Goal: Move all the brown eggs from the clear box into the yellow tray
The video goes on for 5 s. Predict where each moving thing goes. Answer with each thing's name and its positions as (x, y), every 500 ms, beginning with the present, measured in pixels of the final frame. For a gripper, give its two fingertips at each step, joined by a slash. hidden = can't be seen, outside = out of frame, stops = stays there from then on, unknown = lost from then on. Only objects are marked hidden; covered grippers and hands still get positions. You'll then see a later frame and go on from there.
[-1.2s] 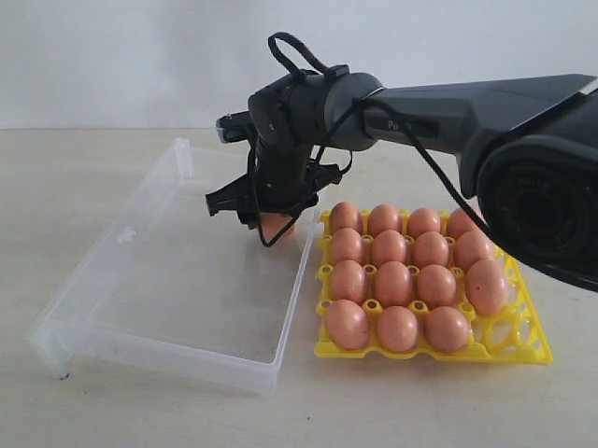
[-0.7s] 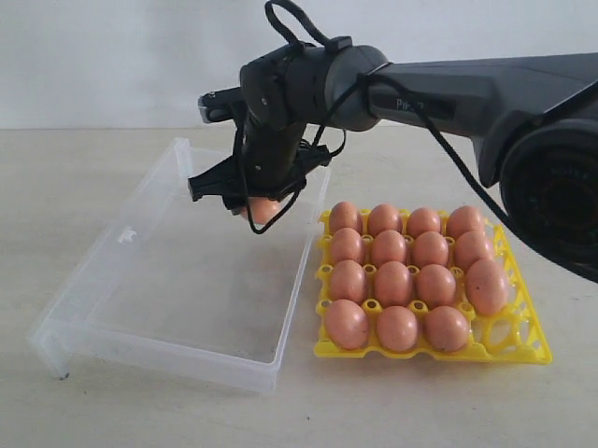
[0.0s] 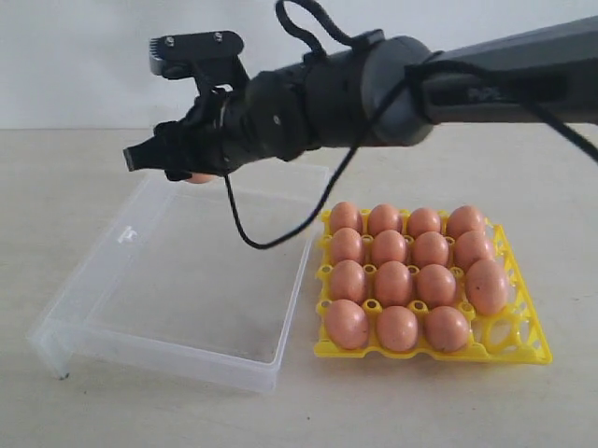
brown egg: (199, 168) (452, 222) (479, 279) (498, 315) (502, 310) hidden hidden hidden hidden (498, 331) (498, 331)
robot's right gripper: (156, 155)/(203, 145) (299, 129)/(353, 123) (442, 257)/(492, 263) (503, 260)/(552, 271) (477, 294)/(528, 292) (456, 284)/(504, 285) (463, 286)/(511, 288) (459, 286)/(515, 287) (464, 221)/(521, 222) outside (451, 178)/(451, 178)

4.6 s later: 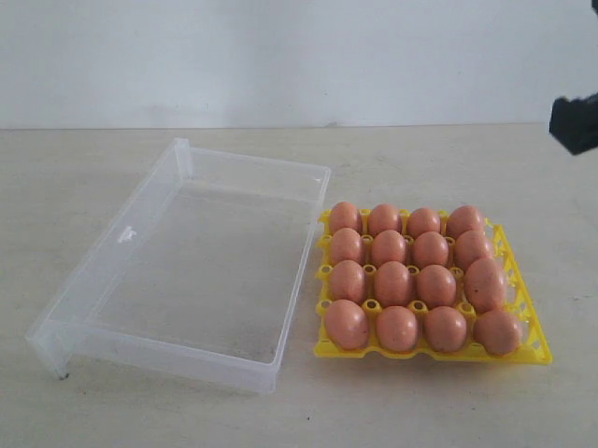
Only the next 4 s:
robot's right gripper: outside (432, 193)/(433, 193) outside outside outside outside outside stops

